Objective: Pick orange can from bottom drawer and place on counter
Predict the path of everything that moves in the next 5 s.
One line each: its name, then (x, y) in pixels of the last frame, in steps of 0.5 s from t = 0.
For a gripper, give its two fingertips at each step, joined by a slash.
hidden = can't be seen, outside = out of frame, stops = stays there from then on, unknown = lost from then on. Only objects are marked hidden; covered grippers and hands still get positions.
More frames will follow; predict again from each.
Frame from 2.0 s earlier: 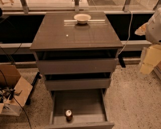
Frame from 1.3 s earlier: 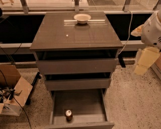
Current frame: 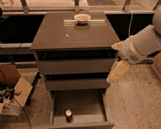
robot gripper with yellow fingers: (108, 81)/(112, 47) (101, 90)/(106, 59) (96, 97)/(100, 69) (93, 103)/(96, 78) (92, 104)/(95, 79) (88, 106)/(93, 85) (87, 108)/(91, 90) (86, 109)/(90, 91) (85, 111)/(89, 94) (84, 115)/(86, 97) (80, 116)/(83, 98)

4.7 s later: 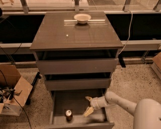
orange can: (69, 115) (69, 115) (69, 115) (69, 115) (68, 114) (68, 113) (67, 112) (72, 108) (80, 105) (86, 99) (87, 81)
robot gripper with yellow fingers: (84, 116)/(86, 98) (78, 116)/(81, 98) (73, 118)/(76, 99) (69, 120)/(72, 102) (67, 119)/(70, 103) (65, 117)/(69, 105) (64, 114)/(67, 106) (69, 110)/(72, 102) (76, 108)/(80, 99) (82, 102)/(86, 92) (83, 85)/(87, 73)

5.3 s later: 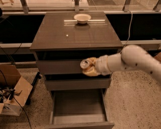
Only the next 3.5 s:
orange can: (87, 68) (87, 57) (86, 47) (86, 39) (85, 38) (84, 36) (84, 35) (83, 36)
robot gripper with yellow fingers: (83, 72)/(87, 59) (83, 62)/(87, 48) (83, 51)/(87, 37) (82, 43)/(86, 30) (80, 41)/(85, 29) (79, 39)/(85, 29) (78, 37)/(85, 28) (77, 42)/(84, 26)

